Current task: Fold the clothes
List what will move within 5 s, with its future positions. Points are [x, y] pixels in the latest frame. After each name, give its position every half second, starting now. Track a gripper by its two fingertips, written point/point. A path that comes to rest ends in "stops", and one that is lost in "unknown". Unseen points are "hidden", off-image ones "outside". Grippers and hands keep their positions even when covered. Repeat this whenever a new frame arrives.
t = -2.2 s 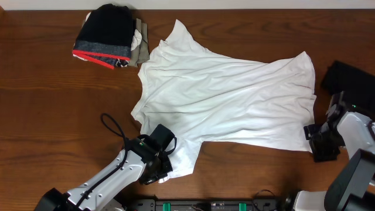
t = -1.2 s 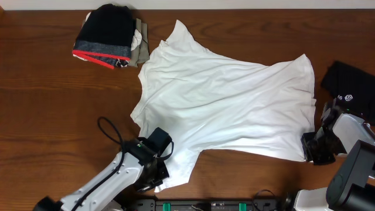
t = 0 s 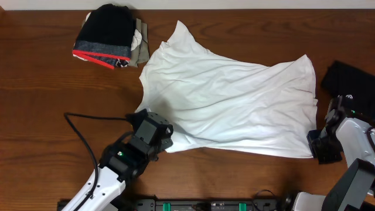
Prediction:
robot's left gripper: [162, 134]/[162, 134] [147, 113]/[148, 113] [151, 115]/[151, 115] [149, 113]/[150, 113] [144, 112]/[153, 107] [132, 113]/[157, 101] [114, 130]/[138, 112] [110, 150]/[128, 127] [111, 161]/[130, 137] stops
robot's right gripper: [316, 156]/[316, 156] [317, 154]/[317, 154] [319, 143]/[319, 143] [310, 129]/[310, 129] [310, 130]/[310, 131] [309, 121]/[318, 138] [253, 89]/[277, 97] [179, 121]/[200, 104] [172, 131]/[187, 108] [168, 138]/[179, 116] [171, 134]/[179, 119]

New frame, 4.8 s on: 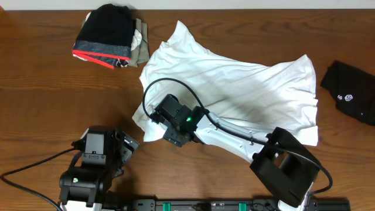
robot's right gripper: [171, 136]/[180, 118] [173, 129]/[176, 122] [172, 122]/[172, 122] [185, 92]/[185, 92] [178, 95]/[196, 81] [167, 113]/[174, 105] [157, 137]/[161, 132] [152, 145]/[156, 142] [148, 134]/[152, 130] [159, 117]/[162, 115] [156, 105]/[166, 99]

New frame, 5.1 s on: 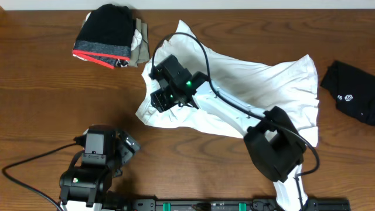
robot's left gripper: [110, 159]/[132, 139] [134, 139]/[157, 129] [157, 118]/[168, 116] [158, 119]/[169, 117] [145, 126]/[156, 122] [136, 129]/[147, 124] [133, 133]/[143, 128] [124, 137]/[134, 131] [121, 126]/[132, 119] [158, 124]/[169, 121] [165, 122]/[177, 119]
robot's right gripper: [153, 104]/[166, 97] [217, 87]/[236, 87] [248, 118]/[253, 119] [243, 137]/[250, 139] [255, 136]/[263, 140] [261, 132]/[273, 138] [267, 129]/[279, 136] [275, 125]/[291, 137] [283, 117]/[306, 130] [287, 125]/[310, 139] [285, 129]/[308, 143]

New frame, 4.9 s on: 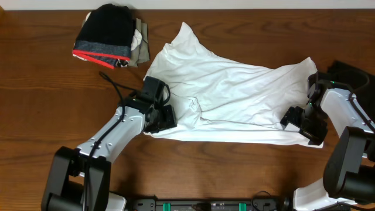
white T-shirt: [227, 97] [227, 97] [216, 97] [213, 98] [213, 98] [209, 99] [205, 100] [204, 100] stops
robot's left gripper: [166, 124]/[177, 121] [164, 116]/[175, 113] [148, 112]/[158, 107] [143, 112]/[154, 106] [141, 112]/[151, 107] [132, 113]/[142, 107] [132, 113]/[142, 107] [132, 114]/[142, 107] [132, 114]/[142, 107] [127, 114]/[137, 107] [114, 111]/[130, 98]
robot's right gripper: [285, 129]/[308, 143] [285, 130]/[308, 144] [286, 129]/[309, 143] [284, 132]/[300, 143] [295, 127]/[312, 138] [302, 128]/[304, 129] [280, 143]/[280, 143] [280, 143]/[282, 144] [285, 140]/[287, 141] [291, 142]/[293, 144] [302, 138]/[304, 140]

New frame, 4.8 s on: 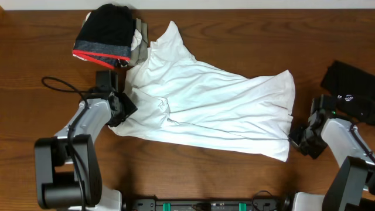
robot's left gripper: [121, 116]/[132, 108] [108, 111]/[130, 94] [139, 116]/[164, 105] [151, 78]/[173, 64] [155, 40]/[175, 23] [161, 39]/[178, 24] [165, 34]/[186, 25] [161, 36]/[182, 29] [162, 41]/[184, 37] [164, 39]/[185, 37] [165, 43]/[182, 41]
robot's right gripper: [296, 147]/[298, 148] [290, 119]/[310, 134] [264, 126]/[286, 140] [270, 109]/[292, 123] [290, 56]/[315, 72] [276, 53]/[301, 65] [280, 57]/[307, 68] [280, 59]/[307, 70] [277, 67]/[304, 78] [276, 70]/[303, 81] [276, 70]/[303, 81]

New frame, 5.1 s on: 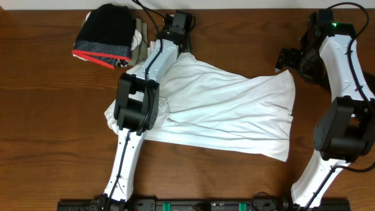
white T-shirt: [202, 101] [202, 101] [202, 101] [202, 101] [202, 102] [202, 103] [203, 104] [204, 108] [202, 112] [200, 118] [200, 120]
robot's left gripper: [166, 43]/[181, 41] [171, 43]/[173, 43] [171, 44]/[172, 44] [170, 45]/[172, 45] [170, 45]/[172, 45] [167, 42]/[168, 42] [156, 55]/[157, 55] [151, 65]/[152, 65] [145, 77]/[146, 77] [146, 83]/[147, 83] [141, 91]/[147, 90]
robot's right gripper: [276, 70]/[303, 81] [281, 62]/[306, 74] [273, 75]/[294, 87] [276, 78]/[292, 88] [285, 83]/[288, 85] [292, 85]/[292, 85] [294, 89]/[294, 89] [302, 92]/[302, 92] [290, 98]/[290, 98] [290, 112]/[290, 112] [286, 121]/[288, 122]

